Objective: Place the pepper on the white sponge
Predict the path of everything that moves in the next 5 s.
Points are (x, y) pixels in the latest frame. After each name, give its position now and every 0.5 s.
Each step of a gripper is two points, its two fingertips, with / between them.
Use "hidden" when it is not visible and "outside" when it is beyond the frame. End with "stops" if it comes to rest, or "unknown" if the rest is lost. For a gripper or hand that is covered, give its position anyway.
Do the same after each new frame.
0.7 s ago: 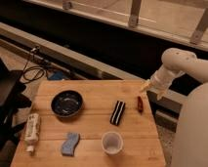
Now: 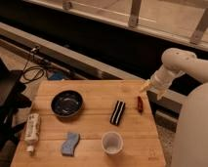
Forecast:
robot's right gripper: (140, 93)/(159, 99) (140, 93)/(159, 99) (140, 93)/(159, 99) (139, 93)/(157, 99) (137, 94)/(155, 99) (134, 94)/(152, 100) (131, 96)/(149, 101) (129, 97)/(147, 101) (128, 98)/(146, 102) (131, 94)/(148, 96) (133, 95)/(150, 96)

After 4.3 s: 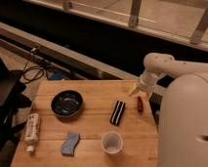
robot's right gripper: (128, 98)/(146, 102) (132, 94)/(149, 96) (135, 98)/(151, 100) (135, 105)/(150, 108) (134, 104)/(150, 106) (133, 104)/(149, 106) (133, 104)/(149, 107) (131, 107)/(146, 110) (131, 107)/(146, 110) (129, 106)/(144, 109) (128, 106)/(144, 108)

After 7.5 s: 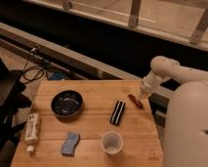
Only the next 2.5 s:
robot's right gripper: (134, 100)/(141, 101) (128, 100)/(143, 99) (129, 99)/(144, 98) (129, 104)/(143, 103) (136, 104)/(138, 104) (137, 103)/(138, 103)

